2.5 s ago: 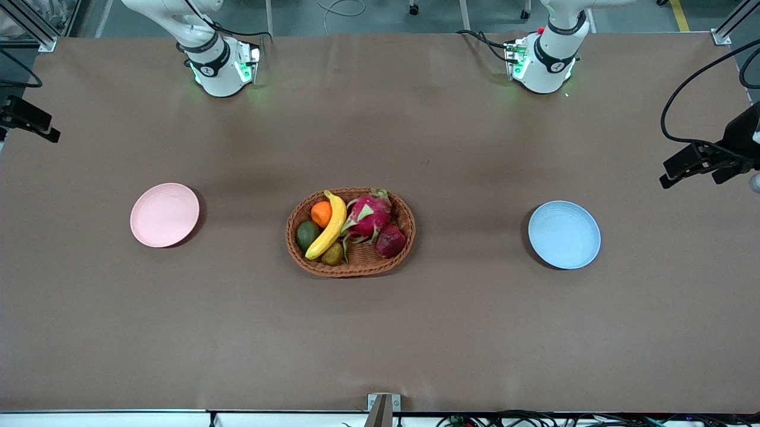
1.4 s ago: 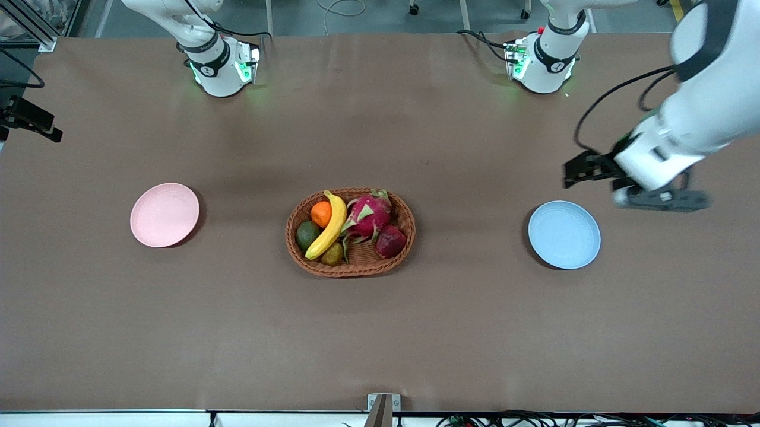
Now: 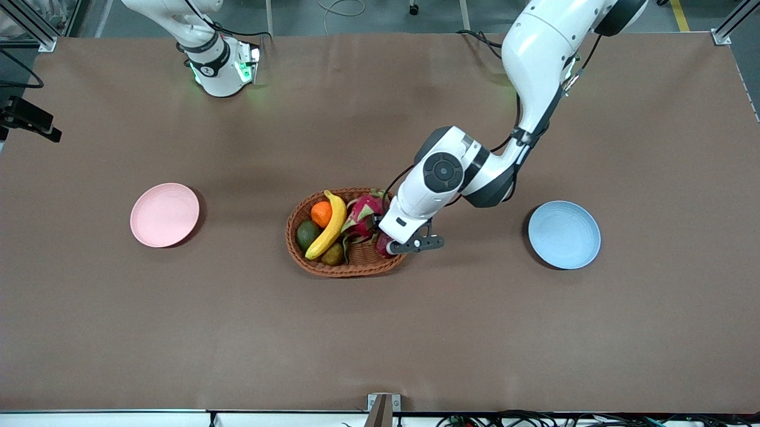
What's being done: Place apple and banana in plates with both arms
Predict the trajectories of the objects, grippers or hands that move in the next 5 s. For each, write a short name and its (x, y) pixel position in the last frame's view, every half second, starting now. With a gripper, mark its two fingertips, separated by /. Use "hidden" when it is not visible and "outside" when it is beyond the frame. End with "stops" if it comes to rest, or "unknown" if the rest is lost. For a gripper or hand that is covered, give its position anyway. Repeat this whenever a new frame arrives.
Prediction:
dark red apple: (391, 241) (391, 241) (391, 241) (389, 241) (388, 242) (394, 242) (459, 238) (517, 235) (559, 230) (568, 227) (568, 227)
robot's left gripper: (375, 230)/(407, 226) (371, 233)/(403, 230) (378, 240)/(407, 237) (377, 241)/(405, 238) (377, 240)/(400, 237) (377, 239)/(402, 235) (432, 237)/(457, 230) (520, 229)/(545, 222) (562, 229)/(587, 224) stops
robot's right gripper: (8, 136)/(58, 137) (6, 135)/(56, 137) (0, 135)/(51, 138) (11, 159)/(58, 163) (42, 195)/(85, 198) (167, 196)/(203, 211) (302, 201)/(329, 222) (336, 211)/(360, 231) (334, 219)/(356, 238) (319, 230)/(341, 248) (326, 234)/(339, 244)

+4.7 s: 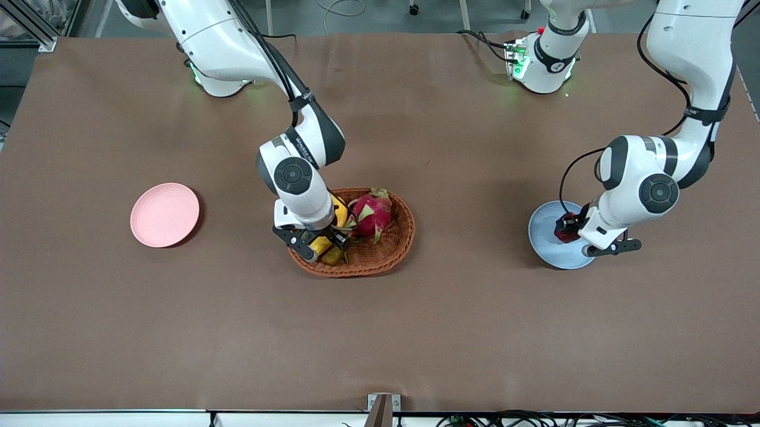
yellow banana: (330, 227) (328, 228) (321, 230) (230, 235) (160, 236) (163, 227) (166, 217) stops
robot's left gripper: (562, 229)/(585, 225) (566, 230)/(598, 227) (607, 207)/(647, 203) (655, 177)/(704, 174) (660, 169)/(711, 167) stops
robot's right gripper: (322, 231)/(342, 247) (327, 235)/(337, 243) (318, 236)/(328, 244) (245, 238)/(257, 244) (148, 243)/(161, 245) (155, 227)/(167, 228) (159, 221)/(176, 223) (121, 227)/(152, 230) (51, 225)/(92, 226) (40, 217)/(84, 216) (41, 210)/(85, 209)

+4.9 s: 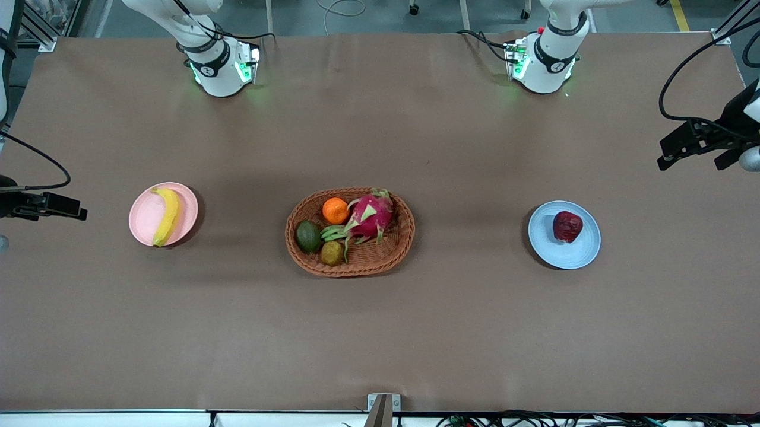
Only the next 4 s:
robot's right gripper: (39, 215)/(83, 215) (39, 195)/(84, 193) (42, 192)/(91, 188) (33, 177)/(83, 174) (12, 147)/(64, 144) (17, 134)/(70, 130) (28, 138)/(79, 133) stops

